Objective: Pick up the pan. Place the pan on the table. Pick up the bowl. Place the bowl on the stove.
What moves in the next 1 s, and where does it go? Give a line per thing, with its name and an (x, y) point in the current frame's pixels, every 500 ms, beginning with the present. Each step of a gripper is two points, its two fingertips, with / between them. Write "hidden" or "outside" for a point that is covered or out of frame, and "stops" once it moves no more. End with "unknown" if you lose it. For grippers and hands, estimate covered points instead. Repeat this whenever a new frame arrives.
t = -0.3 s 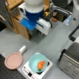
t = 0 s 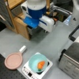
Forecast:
gripper: (35, 25)/(45, 32) (43, 20)/(54, 26) (49, 20)/(59, 25)

